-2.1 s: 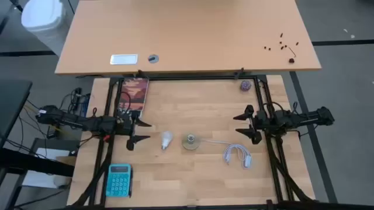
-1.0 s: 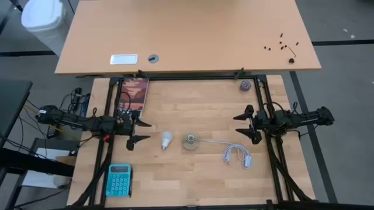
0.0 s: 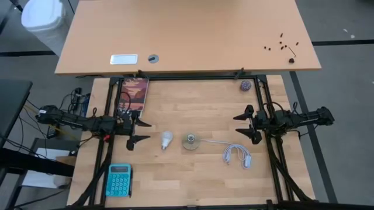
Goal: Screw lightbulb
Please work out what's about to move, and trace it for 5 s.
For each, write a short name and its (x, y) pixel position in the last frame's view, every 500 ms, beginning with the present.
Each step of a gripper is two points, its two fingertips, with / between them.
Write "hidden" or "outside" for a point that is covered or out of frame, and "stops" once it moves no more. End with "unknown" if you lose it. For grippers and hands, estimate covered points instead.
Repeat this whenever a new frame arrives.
robot's left gripper: (152, 127)/(151, 137) (152, 127)/(151, 137) (152, 127)/(151, 137) (151, 124)/(149, 131) (142, 115)/(134, 119) (136, 107)/(127, 111) (135, 99)/(129, 100) (124, 86)/(120, 89) (137, 88)/(141, 93) (154, 101)/(159, 108) (158, 125)/(163, 130)
robot's right gripper: (235, 129)/(233, 118) (235, 129)/(233, 118) (235, 129)/(233, 118) (235, 129)/(233, 118) (247, 115)/(241, 107) (281, 100)/(268, 93) (279, 93)/(267, 87) (266, 92)/(257, 88) (240, 94)/(240, 87) (221, 102)/(222, 93) (207, 107)/(210, 99)

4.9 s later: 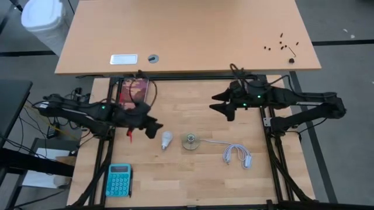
white light bulb: (167, 139) (167, 139) (167, 139) hidden hidden hidden (183, 128) (192, 128) (195, 128) (193, 122) (192, 122)
robot's left gripper: (158, 120)/(163, 126) (159, 137)/(166, 142) (157, 145)/(165, 150) (158, 144)/(168, 151) (162, 142)/(172, 148) (166, 142)/(170, 144) (173, 133)/(177, 136) (191, 131)/(192, 135) (194, 133)/(193, 136) (193, 129)/(191, 130) (192, 131)/(190, 131)
robot's right gripper: (209, 106)/(211, 98) (206, 108)/(208, 99) (206, 107)/(208, 98) (205, 105)/(208, 97) (205, 105)/(208, 97) (205, 103)/(208, 95) (206, 105)/(207, 98) (210, 114)/(207, 101) (213, 133)/(205, 119) (206, 126)/(200, 109) (199, 130)/(191, 113)

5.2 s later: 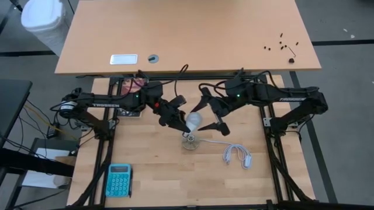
white light bulb: (192, 122) (193, 121) (194, 119) (194, 121) (195, 121) (197, 120) (202, 120) (209, 119) (209, 121) (203, 125) (197, 130)
robot's left gripper: (192, 131)/(190, 131) (191, 127)/(189, 127) (191, 127)/(189, 127) (190, 127)/(188, 127) (190, 127)/(188, 128) (192, 125)/(191, 125) (195, 115)/(193, 116) (189, 124)/(187, 128) (177, 120)/(179, 128) (172, 129)/(175, 138) (157, 131)/(161, 138)
robot's right gripper: (198, 130)/(191, 113) (203, 131)/(195, 114) (202, 131)/(194, 112) (192, 133)/(185, 114) (189, 132)/(183, 117) (191, 130)/(186, 117) (195, 130)/(190, 117) (205, 129)/(202, 118) (201, 131)/(199, 120) (196, 138)/(195, 128) (193, 141)/(191, 131)

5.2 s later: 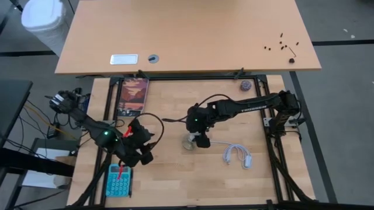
robot's left gripper: (155, 134)/(158, 141) (160, 142)/(162, 147) (172, 139)/(174, 146) (180, 139)/(182, 145) (186, 132)/(188, 138) (189, 132)/(190, 138) (188, 133)/(190, 139) (187, 134)/(189, 140) (187, 133)/(189, 139) (187, 133)/(190, 138) (188, 131)/(192, 141)
robot's right gripper: (193, 141)/(191, 131) (192, 140)/(191, 130) (198, 137)/(197, 127) (194, 135)/(193, 125) (193, 136)/(192, 126) (190, 136)/(191, 127) (192, 136)/(191, 126) (192, 136)/(191, 126) (190, 137)/(189, 126) (185, 131)/(184, 118) (208, 128)/(207, 115)

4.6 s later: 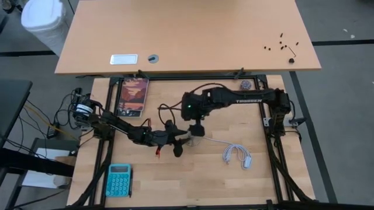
white light bulb: (195, 130) (195, 130) (195, 130) (195, 130) (195, 130) (196, 130) (196, 129) (196, 129) (192, 129) (188, 130) (198, 115)
round lamp socket with white cord: (192, 138) (192, 138) (192, 138) (192, 138) (192, 138) (191, 138) (191, 138) (191, 138) (187, 138) (183, 138) (181, 139)
robot's left gripper: (188, 132)/(191, 139) (187, 131)/(192, 140) (186, 128)/(190, 138) (187, 124)/(191, 135) (188, 122)/(191, 133) (183, 122)/(186, 133) (183, 121)/(186, 132) (184, 118)/(187, 129) (184, 120)/(186, 131) (183, 122)/(185, 133) (174, 125)/(176, 136)
robot's right gripper: (189, 130)/(189, 117) (210, 128)/(209, 115) (212, 130)/(214, 119) (203, 138)/(207, 129) (198, 138)/(202, 129) (200, 143)/(204, 134) (198, 136)/(200, 132) (197, 137)/(198, 134) (194, 135)/(194, 134) (186, 136)/(186, 135) (188, 136)/(188, 135)

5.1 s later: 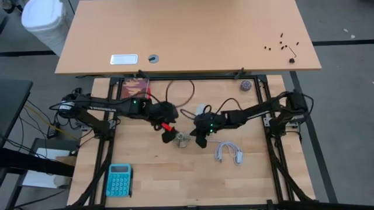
white light bulb: (200, 111) (206, 113) (207, 114) (204, 112) (201, 109) (201, 110) (201, 113) (201, 118) (198, 123) stops
robot's left gripper: (176, 122)/(179, 132) (195, 118)/(199, 125) (203, 115)/(207, 123) (200, 110)/(204, 119) (194, 106)/(200, 113) (199, 110)/(204, 117) (200, 112)/(204, 120) (197, 114)/(201, 123) (195, 118)/(198, 127) (196, 120)/(196, 129) (195, 121)/(194, 131)
robot's right gripper: (190, 135)/(190, 134) (220, 117)/(221, 116) (220, 124)/(224, 121) (218, 107)/(222, 105) (203, 101)/(207, 98) (203, 105)/(206, 103) (205, 107)/(208, 105) (213, 116)/(217, 113) (205, 121)/(208, 118) (205, 122)/(208, 120) (203, 124)/(207, 122)

